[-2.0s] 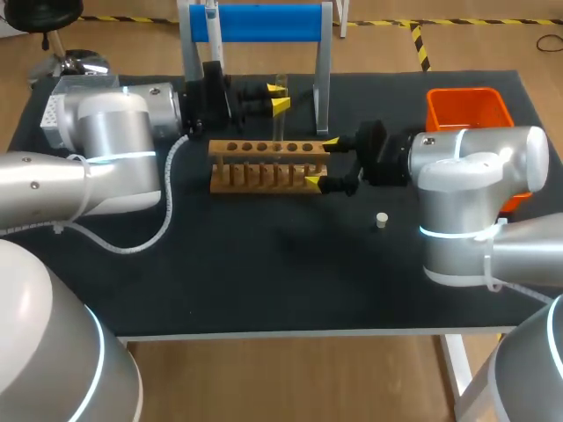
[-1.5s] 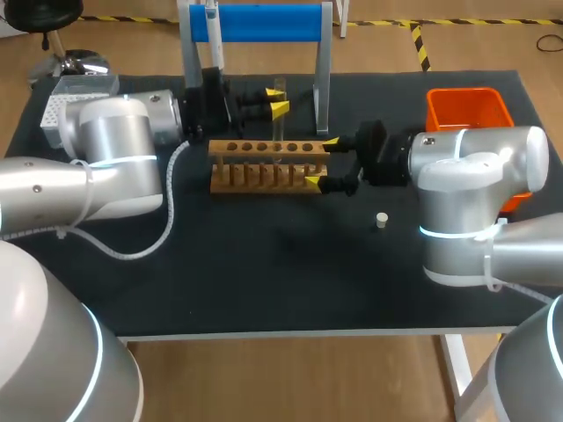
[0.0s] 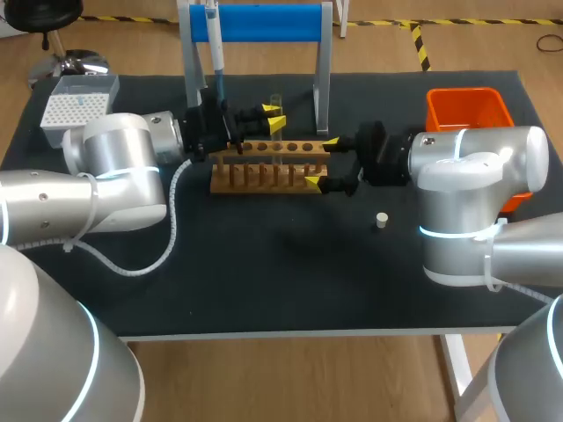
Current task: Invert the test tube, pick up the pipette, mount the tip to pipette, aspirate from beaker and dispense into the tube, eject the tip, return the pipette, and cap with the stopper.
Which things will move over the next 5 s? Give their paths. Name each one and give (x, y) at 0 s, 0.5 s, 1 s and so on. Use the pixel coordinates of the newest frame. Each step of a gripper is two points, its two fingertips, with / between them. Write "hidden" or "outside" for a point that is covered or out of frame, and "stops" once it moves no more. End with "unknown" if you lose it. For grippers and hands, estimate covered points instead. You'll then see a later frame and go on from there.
robot's left gripper: (283, 111)/(285, 117) (280, 106)/(288, 126) (236, 103)/(248, 127) (210, 108)/(225, 133) (162, 108)/(184, 128) (61, 128)/(94, 141) (32, 125)/(70, 133) (39, 114)/(79, 119) (46, 107)/(87, 112) (49, 100)/(89, 103) (61, 98)/(88, 100)

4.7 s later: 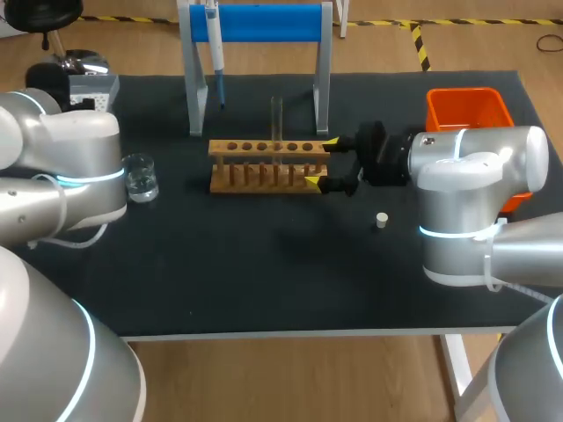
robot's left gripper: (56, 99)/(87, 101) (63, 96)/(87, 99) (69, 95)/(87, 97) (72, 95)/(89, 96) (73, 96)/(88, 97) (72, 97)/(87, 98) (71, 96)/(86, 98) (73, 96)/(84, 97) (76, 96)/(82, 97) (78, 96)/(81, 96) (77, 92)/(80, 93)

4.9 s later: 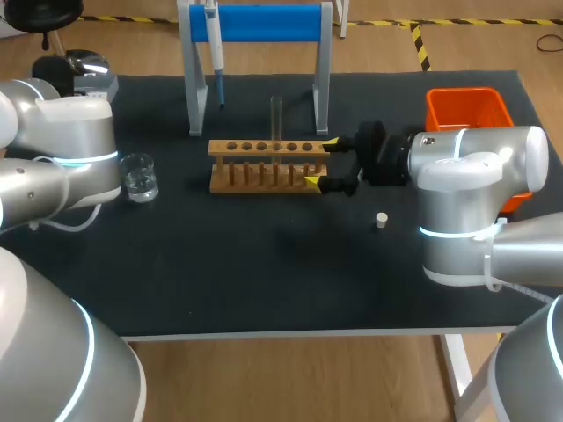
translucent blue pipette tip: hidden hidden hidden hidden (105, 73) (101, 71) (115, 74) (159, 83) (203, 95) (240, 105) (255, 108)
robot's left gripper: (77, 94)/(80, 94) (74, 85)/(76, 85) (68, 75)/(70, 75) (66, 62)/(68, 62) (100, 55)/(103, 56) (95, 58)/(97, 59) (111, 57)/(114, 58) (164, 70)/(166, 72) (209, 82)/(210, 84) (250, 91)/(251, 94) (264, 94)/(264, 97)

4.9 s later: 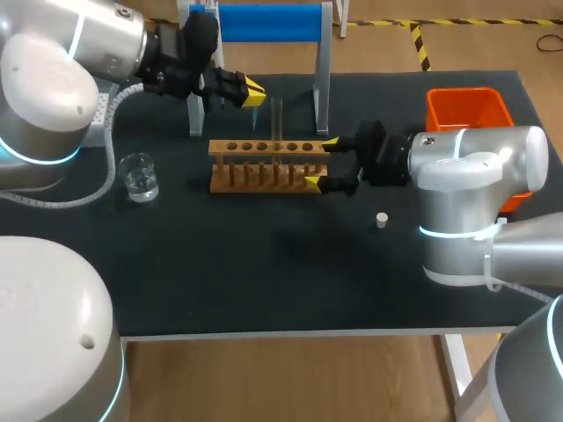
robot's right gripper: (305, 180)/(319, 150) (305, 180)/(319, 150) (314, 175)/(326, 142) (334, 180)/(337, 142) (314, 164)/(312, 129) (287, 147)/(284, 113) (270, 141)/(267, 108) (259, 134)/(255, 102) (248, 127)/(245, 99) (241, 117)/(240, 106) (241, 113)/(240, 111)

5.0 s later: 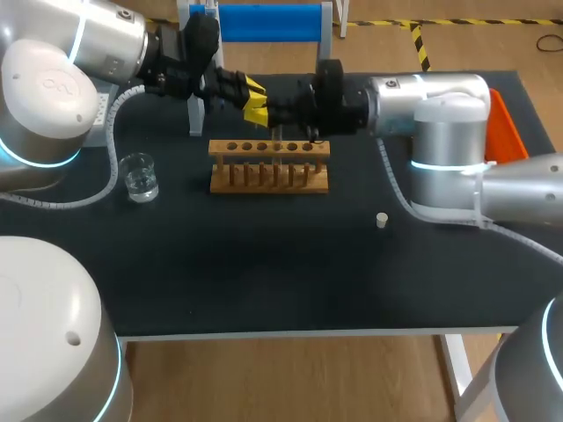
translucent blue pipette tip: (256, 110) (308, 132) (360, 153) (402, 171) (406, 172) (409, 174) stops
robot's left gripper: (264, 94)/(265, 98) (261, 82)/(268, 111) (260, 80)/(269, 114) (260, 80)/(269, 114) (260, 80)/(269, 114) (260, 80)/(269, 114) (206, 67)/(221, 97) (177, 50)/(202, 76) (176, 42)/(206, 64) (177, 38)/(213, 55) (180, 34)/(218, 46)
robot's right gripper: (241, 113)/(240, 111) (275, 131)/(275, 128) (343, 155)/(342, 152) (387, 174)/(386, 171) (393, 177)/(392, 174) stops

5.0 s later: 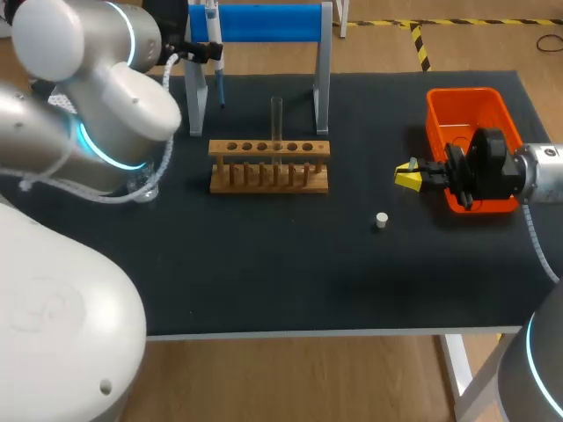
robot's left gripper: (180, 34)/(218, 46) (185, 29)/(226, 37) (190, 27)/(232, 32) (193, 23)/(235, 24) (196, 23)/(238, 23) (198, 25)/(239, 25) (202, 25)/(231, 25) (203, 25)/(224, 25) stops

